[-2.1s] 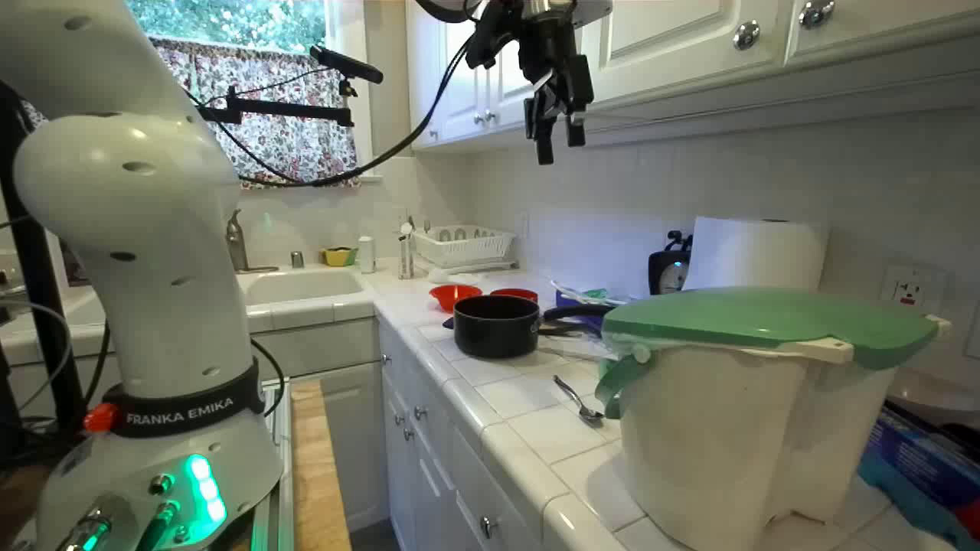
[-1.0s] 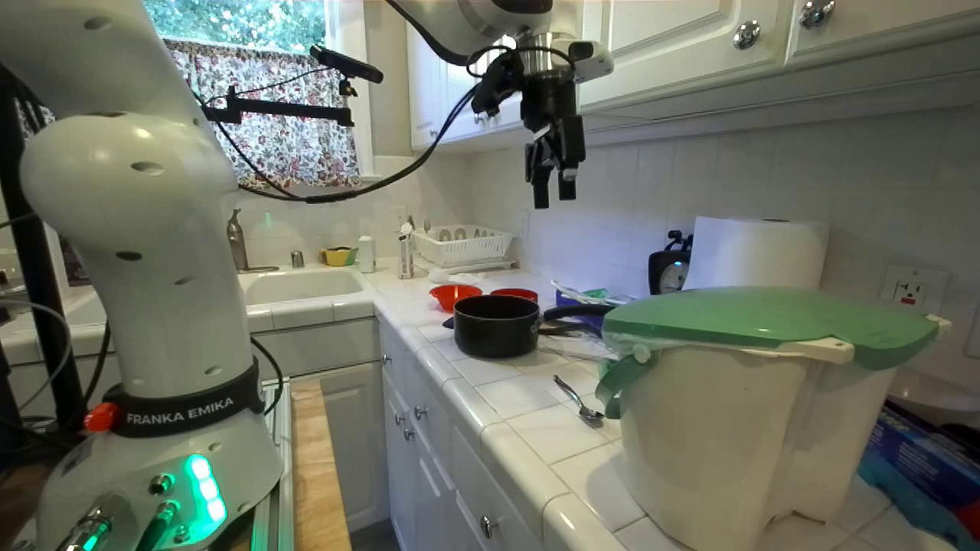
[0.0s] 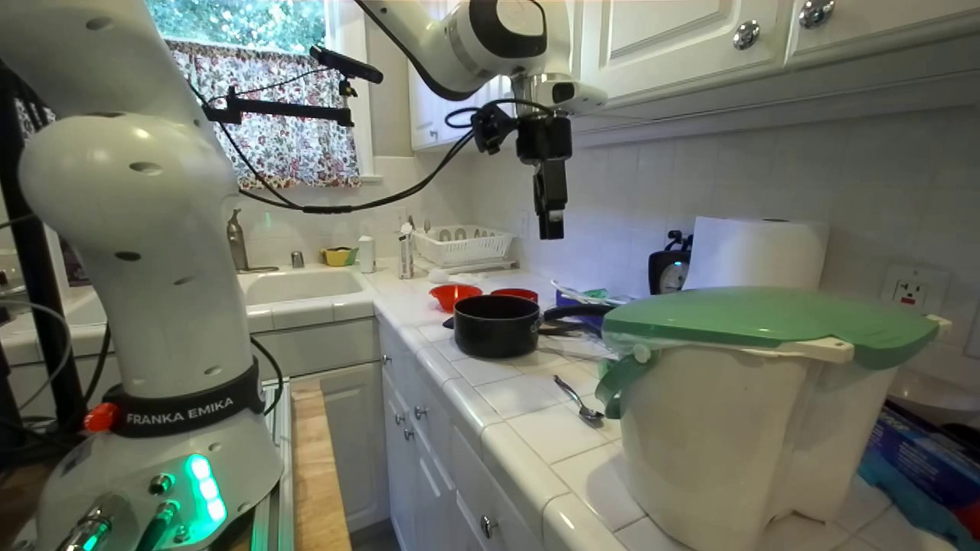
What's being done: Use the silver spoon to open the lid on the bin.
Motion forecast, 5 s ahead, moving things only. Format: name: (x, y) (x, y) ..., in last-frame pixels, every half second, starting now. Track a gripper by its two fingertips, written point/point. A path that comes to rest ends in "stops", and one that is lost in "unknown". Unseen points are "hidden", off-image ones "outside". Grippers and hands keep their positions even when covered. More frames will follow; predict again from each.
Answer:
gripper: (557, 238)/(550, 239) (574, 269)/(573, 256) (567, 314)/(573, 295) (555, 343)/(562, 322) (566, 351)/(578, 329) (563, 377)/(582, 355) (559, 393)/(582, 372) (565, 405)/(587, 384) (573, 412)/(591, 393) (583, 408)/(590, 400) (584, 407)/(591, 399)

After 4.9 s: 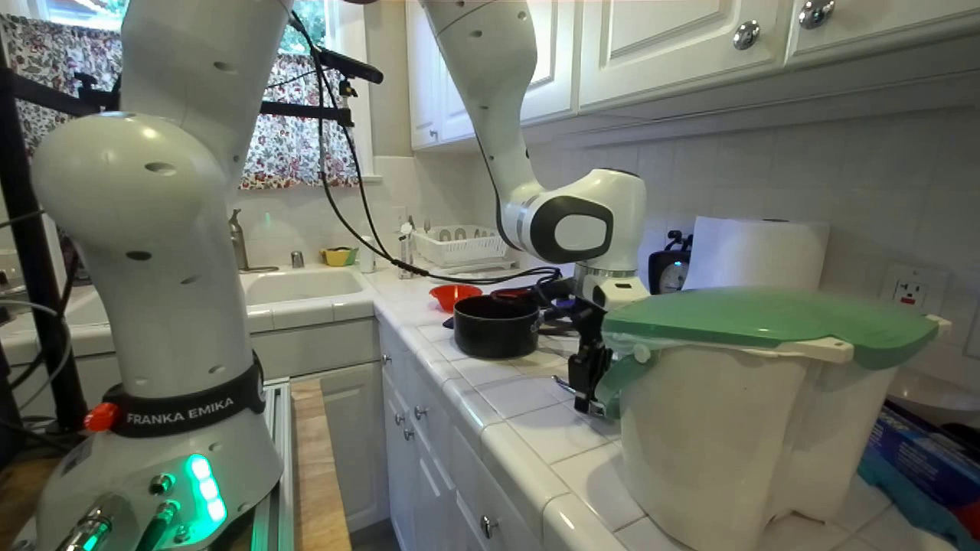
silver spoon: (583, 398) (581, 398) (574, 394) (573, 380) (581, 354) (588, 328) (605, 309) stops
gripper: (582, 408)/(591, 398) (587, 403)/(588, 401) (585, 402)/(586, 401) (565, 387)/(566, 386) (565, 358)/(566, 357) (586, 333)/(587, 332) (620, 319)/(620, 318) (626, 315)/(627, 315) (614, 315)/(614, 316) (621, 323)/(620, 324) (625, 324)/(624, 325)

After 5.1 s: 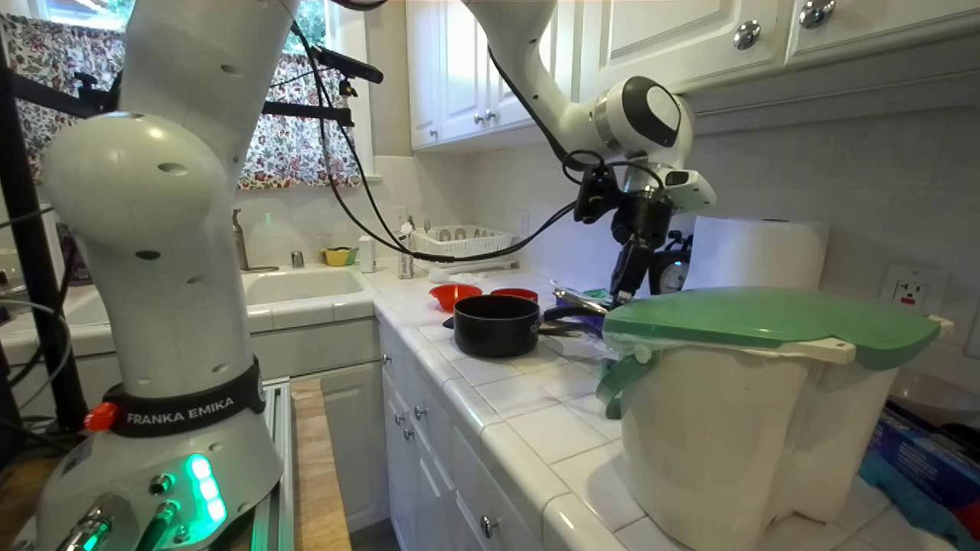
silver spoon: (599, 308) (587, 293) (594, 296) (597, 298) (596, 295) (595, 292) (593, 285) (594, 285) (597, 288) stops
green bin lid: (773, 320) (774, 320) (781, 321) (781, 321) (782, 321) (783, 322) (789, 324) stops
white plastic bin: (753, 432) (754, 432) (759, 433) (760, 433) (760, 433) (761, 433) (767, 436) stops
gripper: (619, 320)/(618, 321) (604, 300)/(604, 301) (616, 305)/(614, 306) (620, 305)/(619, 307) (622, 301)/(621, 302) (617, 300)/(615, 302) (615, 295)/(613, 296) (620, 293)/(618, 295) (618, 298)/(616, 300) stops

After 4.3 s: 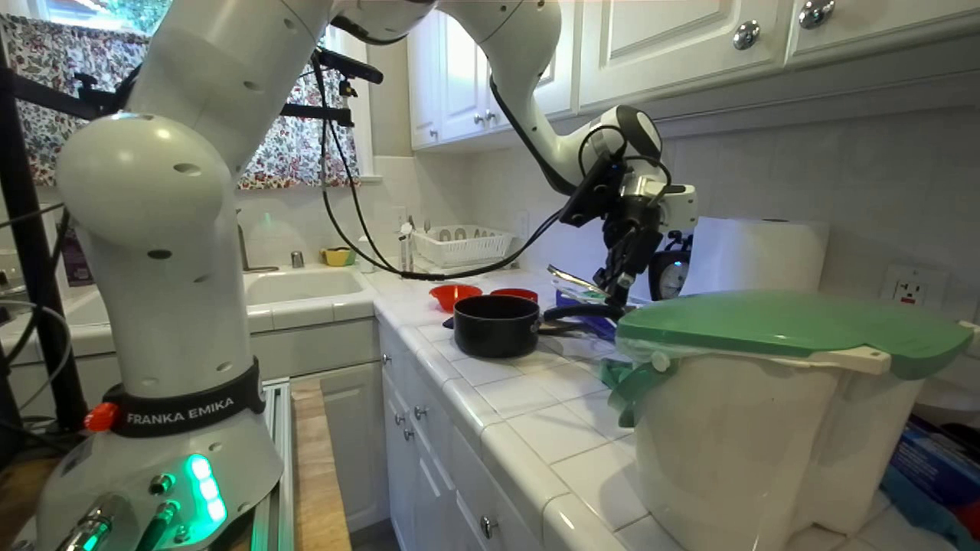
silver spoon: (599, 289) (601, 289) (603, 289) (606, 289) (610, 282) (615, 275) (614, 264) (612, 251) (610, 240) (601, 236) (592, 233)
green bin lid: (795, 326) (795, 326) (796, 326) (797, 325) (802, 323) (804, 318) (803, 310) (803, 301) (802, 293) stops
gripper: (619, 302)/(617, 304) (623, 302)/(621, 303) (624, 303)/(622, 304) (628, 302)/(626, 304) (635, 295)/(633, 297) (638, 286)/(636, 288) (643, 269)/(641, 271) (638, 251)/(636, 254) (634, 247)/(632, 249) (621, 235)/(620, 238) (610, 236)/(609, 239)

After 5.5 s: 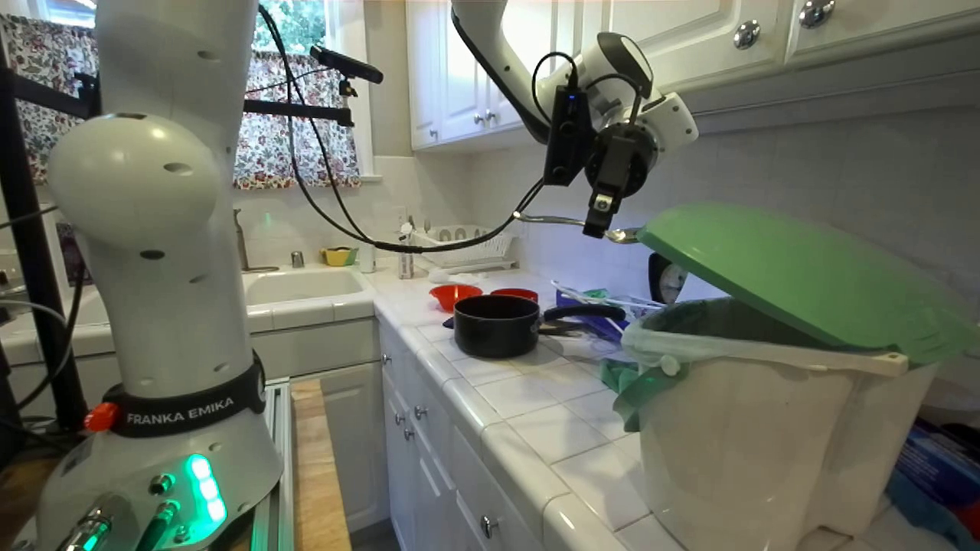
silver spoon: (585, 228) (605, 235) (609, 217) (612, 200) (625, 204) (631, 189) (638, 175) (645, 160) (657, 148) (669, 136) (682, 124)
green bin lid: (805, 280) (804, 286) (807, 273) (811, 262) (810, 266) (816, 258) (825, 247) (834, 237) (847, 227) (860, 218) (873, 209)
gripper: (598, 228)/(597, 231) (628, 240)/(627, 242) (632, 221)/(631, 223) (634, 199)/(634, 202) (651, 206)/(650, 209) (653, 190)/(652, 193) (658, 166)/(657, 169) (671, 159)/(671, 162) (685, 150)/(685, 153) (697, 130)/(696, 133) (707, 120)/(707, 123)

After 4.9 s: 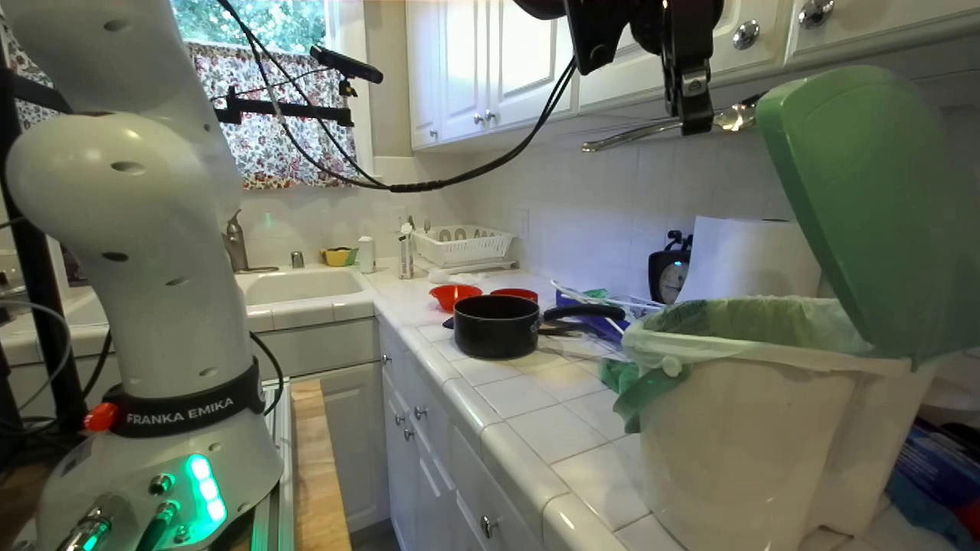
silver spoon: (680, 126) (697, 115) (717, 95) (705, 106) (694, 118) (678, 136) (648, 182) (617, 228) (594, 272) (584, 312) (582, 351)
green bin lid: (871, 210) (886, 203) (905, 194) (902, 196) stops
gripper: (705, 121)/(705, 124) (719, 111)/(718, 115) (727, 92)/(727, 96) (728, 91)/(728, 95) (718, 106)/(718, 109) (686, 137)/(686, 140) (650, 181)/(650, 183) (622, 228)/(622, 230) (602, 275)/(602, 276) (595, 315)/(594, 315) (593, 353)/(592, 353)

